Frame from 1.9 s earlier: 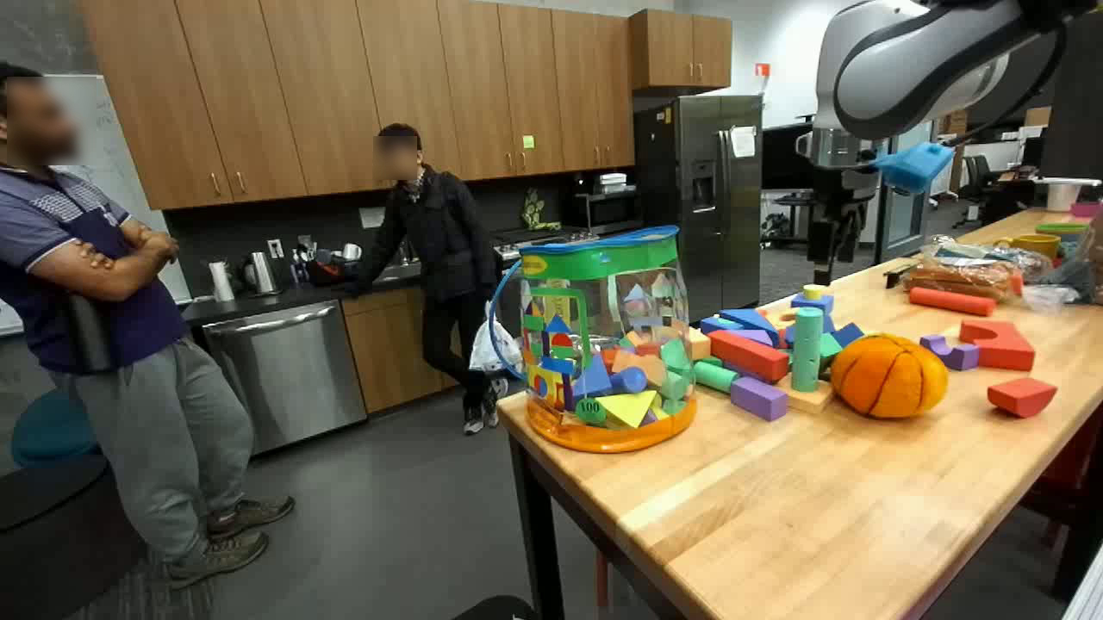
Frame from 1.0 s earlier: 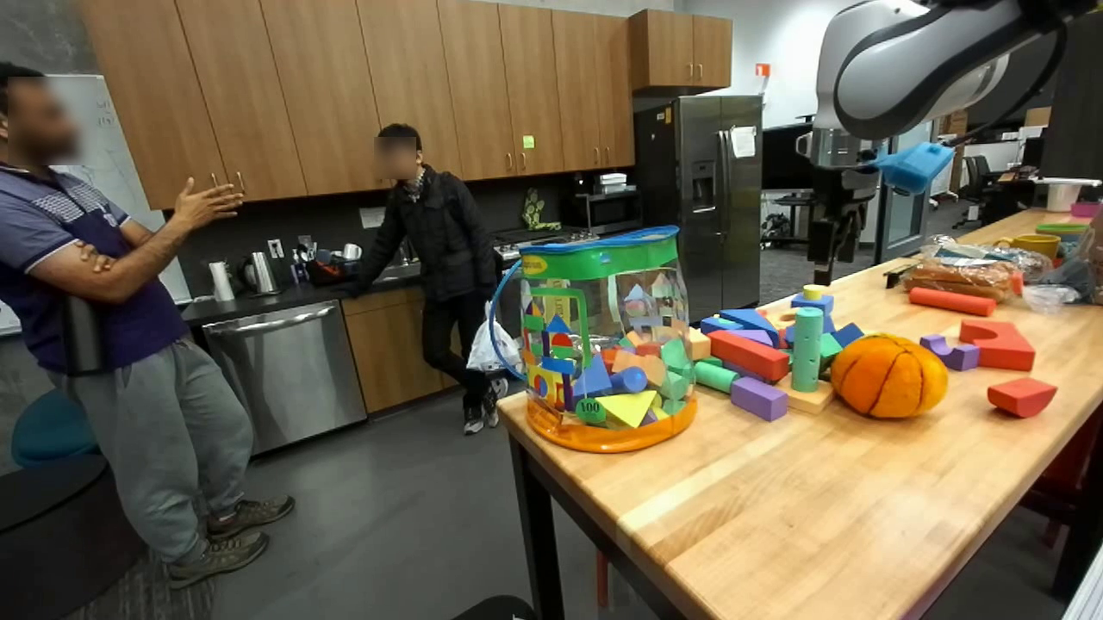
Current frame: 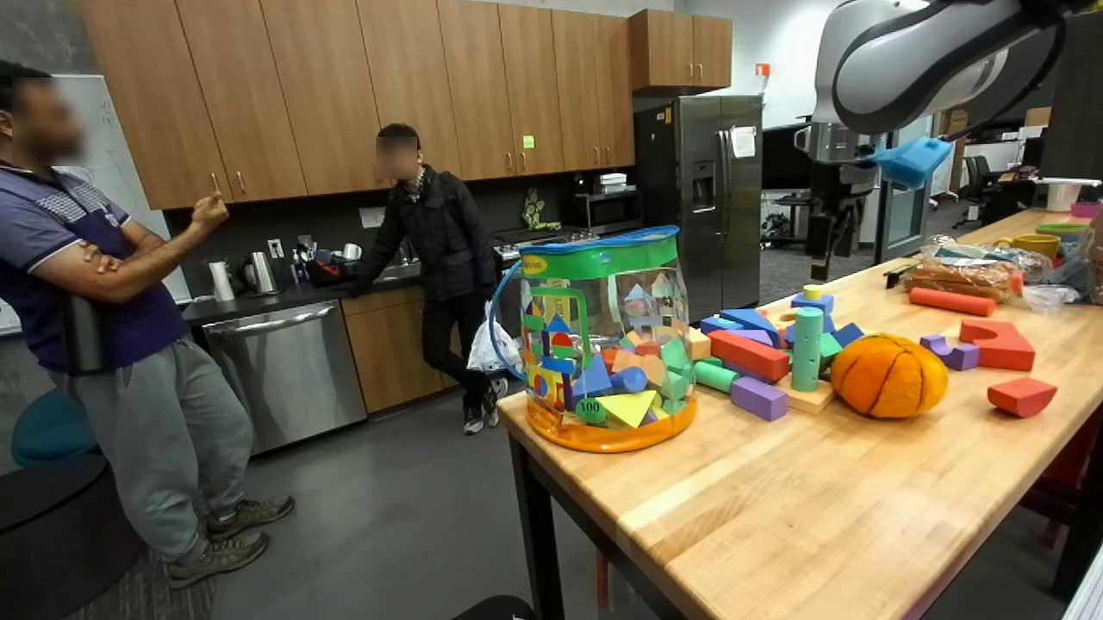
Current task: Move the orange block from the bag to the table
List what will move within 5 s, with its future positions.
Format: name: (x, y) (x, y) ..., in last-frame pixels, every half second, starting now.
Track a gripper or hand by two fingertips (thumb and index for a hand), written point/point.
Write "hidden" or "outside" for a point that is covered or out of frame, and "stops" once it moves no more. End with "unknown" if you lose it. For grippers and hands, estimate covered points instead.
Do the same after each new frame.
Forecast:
hand on the right: (217, 195)/(224, 201) (222, 195)/(233, 201) (227, 196)/(242, 201) (231, 197)/(251, 201) (239, 199)/(265, 201) (192, 191)/(206, 191) (124, 178)/(120, 177) (56, 166)/(33, 163) (52, 165)/(22, 162) (53, 167)/(24, 164) (133, 164)/(178, 162)
gripper: (841, 259)/(820, 281) (818, 198)/(797, 221) (763, 125)/(745, 152) (696, 123)/(681, 155) (641, 150)/(623, 185) (645, 149)/(626, 183) (645, 149)/(626, 183) (645, 149)/(626, 183) (636, 149)/(619, 183) (604, 141)/(589, 175) (581, 203)/(572, 232)

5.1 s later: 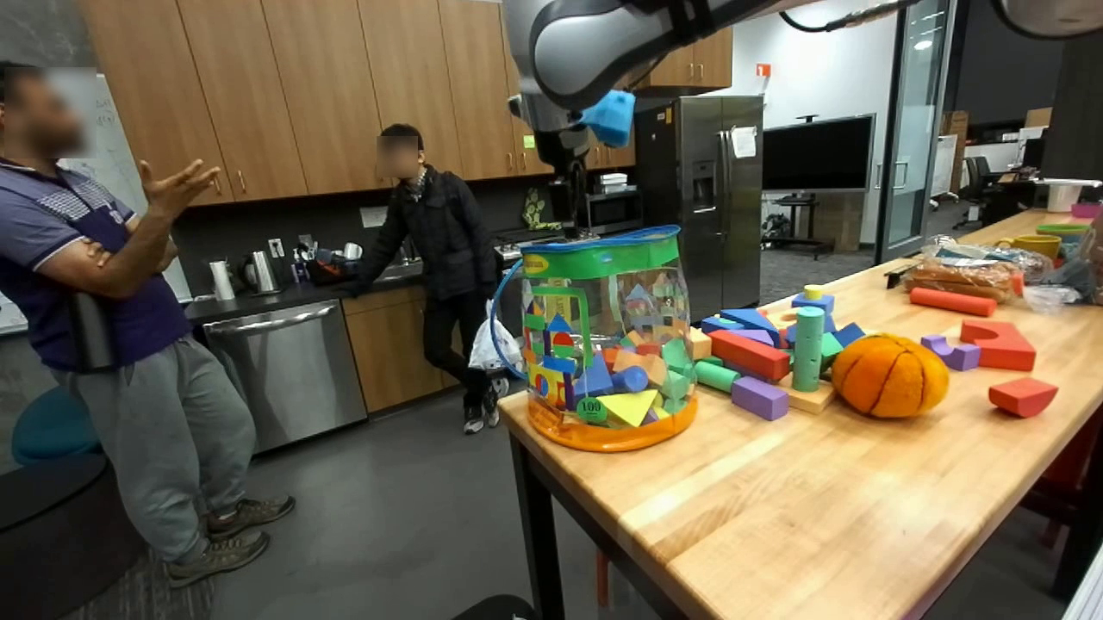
hand on the right: (145, 164)/(200, 162) (66, 162)/(93, 131) (43, 157)/(81, 130) (51, 154)/(87, 133) (70, 152)/(98, 136) (101, 152)/(128, 134) (133, 152)/(161, 132) (233, 193)/(273, 205) (175, 219)/(205, 231) (146, 214)/(171, 222) (135, 188)/(164, 188)
hand on the left: (103, 248)/(86, 243) outside outside outside outside outside (134, 243)/(121, 238) (122, 242)/(106, 237) (100, 245)/(83, 241) stops
gripper: (581, 209)/(574, 237) (581, 225)/(565, 245) (586, 240)/(559, 257) (598, 246)/(567, 264) (610, 246)/(580, 264) (617, 239)/(589, 257) (629, 212)/(606, 229) stops

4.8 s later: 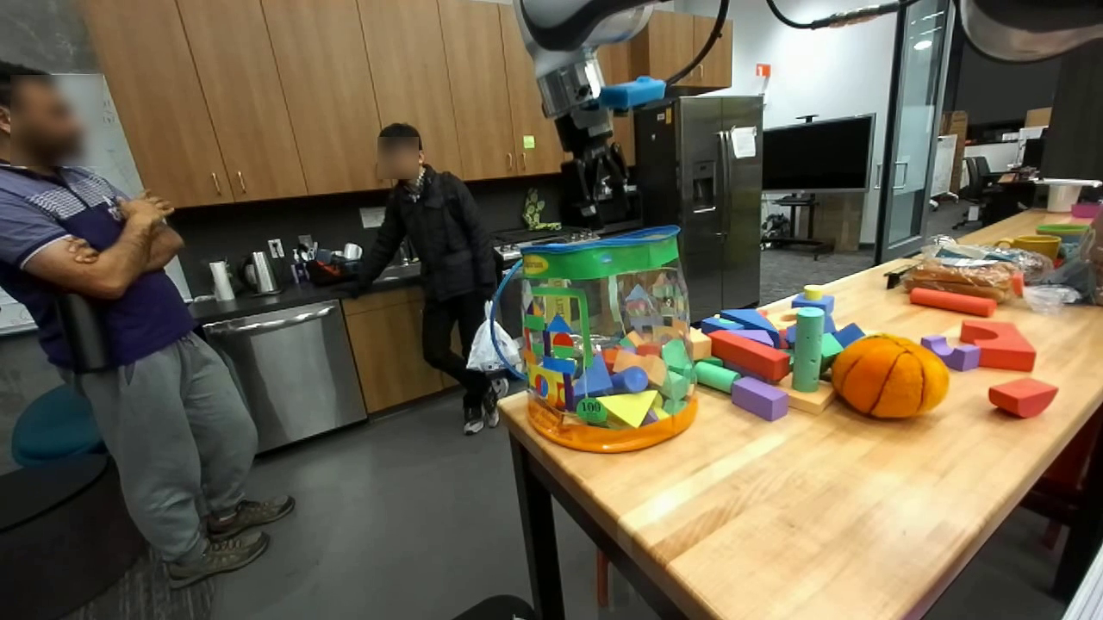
hand on the right: (141, 200)/(165, 203) (126, 171)/(162, 166) (113, 157)/(157, 147) (104, 166)/(150, 157) (104, 169)/(150, 160) (108, 168)/(154, 159) (106, 169)/(152, 162) (108, 170)/(155, 160) (112, 169)/(159, 160) (150, 171)/(197, 173) (176, 172)/(224, 181)
gripper: (624, 213)/(601, 230) (624, 213)/(601, 230) (622, 215)/(599, 233) (609, 232)/(585, 250) (598, 278)/(574, 300) (603, 295)/(580, 318) (602, 308)/(575, 331) (596, 313)/(561, 333) (609, 313)/(573, 333) (608, 320)/(572, 341) (623, 354)/(586, 376)

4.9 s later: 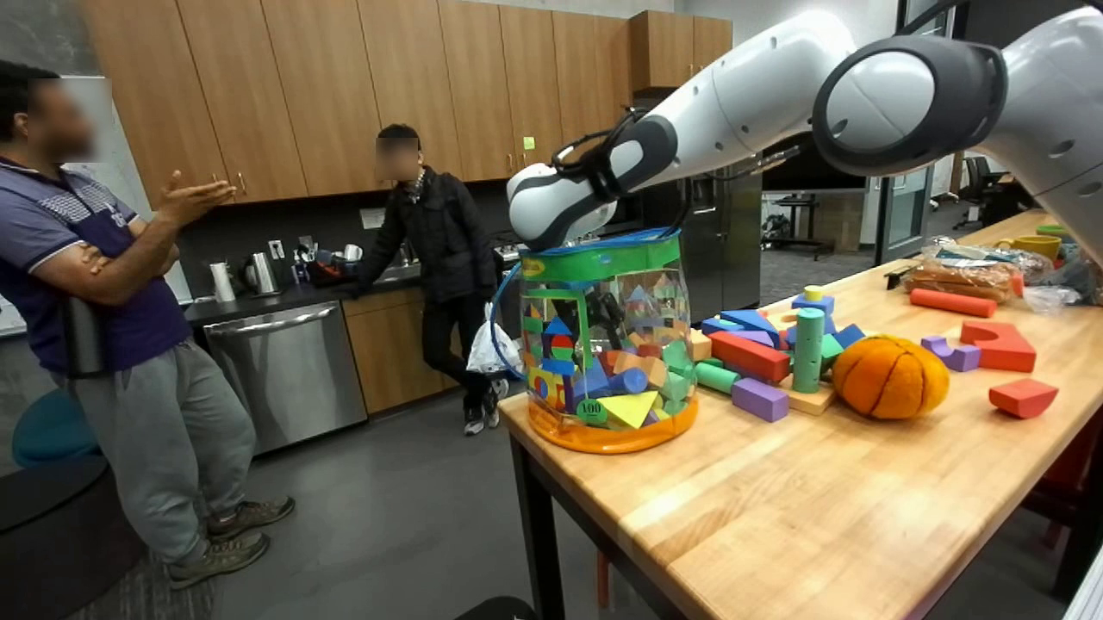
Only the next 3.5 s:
orange block: (610, 360) (620, 361) (628, 362) (628, 359) (626, 337) (632, 275) (650, 219) (676, 191)
clear plastic toy bag: (605, 339) (617, 339) (627, 339) stops
hand on the right: (177, 172)/(226, 183) (171, 170)/(219, 178) (159, 167)/(208, 171) (140, 162)/(190, 165) (126, 162)/(175, 160) (75, 154)/(114, 143) (30, 145)/(58, 127) (88, 133)/(140, 126)
hand on the left: (98, 250)/(83, 245) (95, 249)/(79, 245) (91, 249)/(74, 246) (86, 253)/(69, 250) (82, 251)/(65, 248) (71, 246)/(55, 243) outside (48, 229)/(34, 226)
gripper: (618, 350)/(581, 372) (636, 354)/(597, 374) (634, 354)/(606, 368) (632, 358)/(615, 366) (626, 335)/(610, 344) (629, 264)/(614, 275) (647, 205)/(632, 217) (680, 180)/(664, 191)

